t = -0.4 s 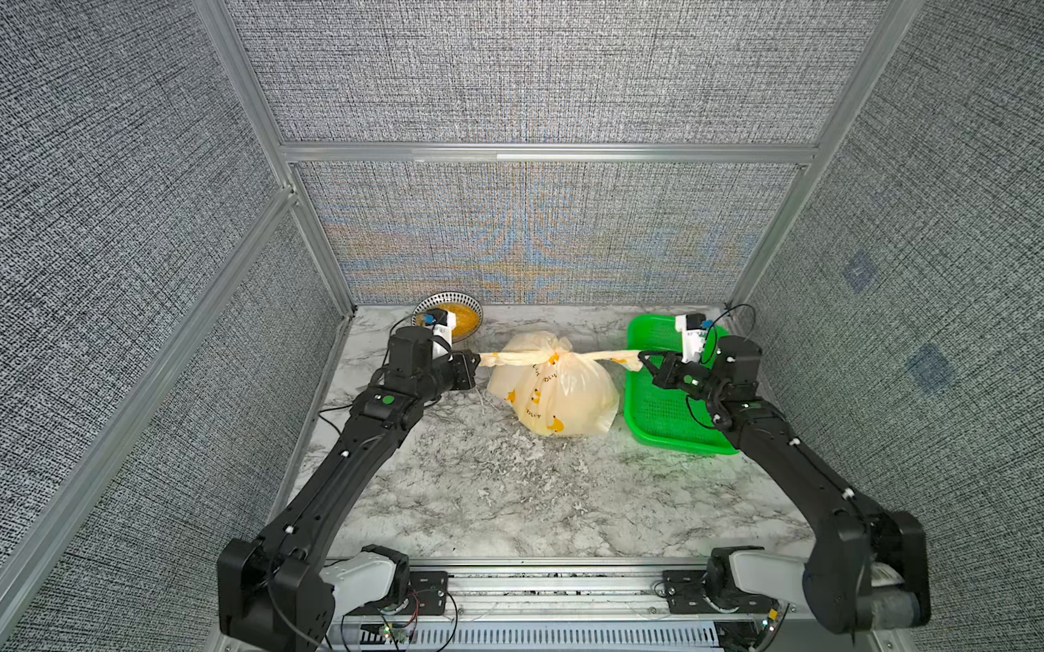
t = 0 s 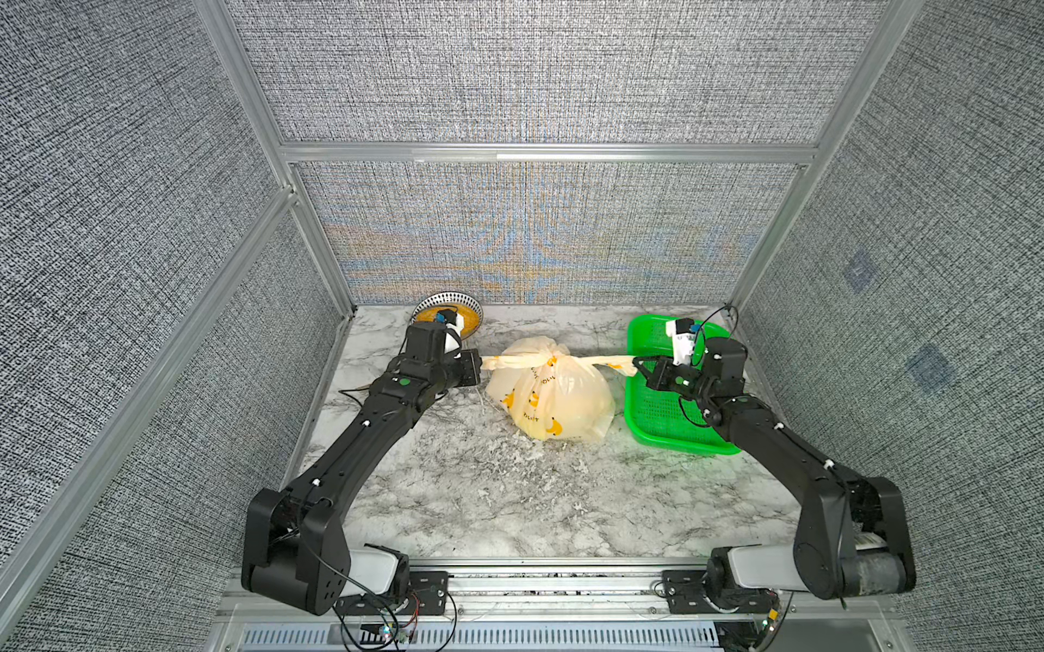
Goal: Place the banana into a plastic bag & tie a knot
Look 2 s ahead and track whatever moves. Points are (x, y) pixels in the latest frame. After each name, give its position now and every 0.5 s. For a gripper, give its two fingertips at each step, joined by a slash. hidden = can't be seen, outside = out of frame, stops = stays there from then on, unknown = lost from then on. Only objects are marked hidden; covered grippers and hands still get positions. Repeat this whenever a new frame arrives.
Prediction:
robot's left gripper: (478, 361)/(478, 360) (408, 369)/(452, 362) (379, 403)/(422, 398) (378, 399)/(419, 394) (384, 392)/(425, 389)
robot's right gripper: (636, 359)/(637, 359) (659, 360)/(696, 362) (677, 391)/(719, 397) (664, 395)/(706, 396) (662, 392)/(704, 391)

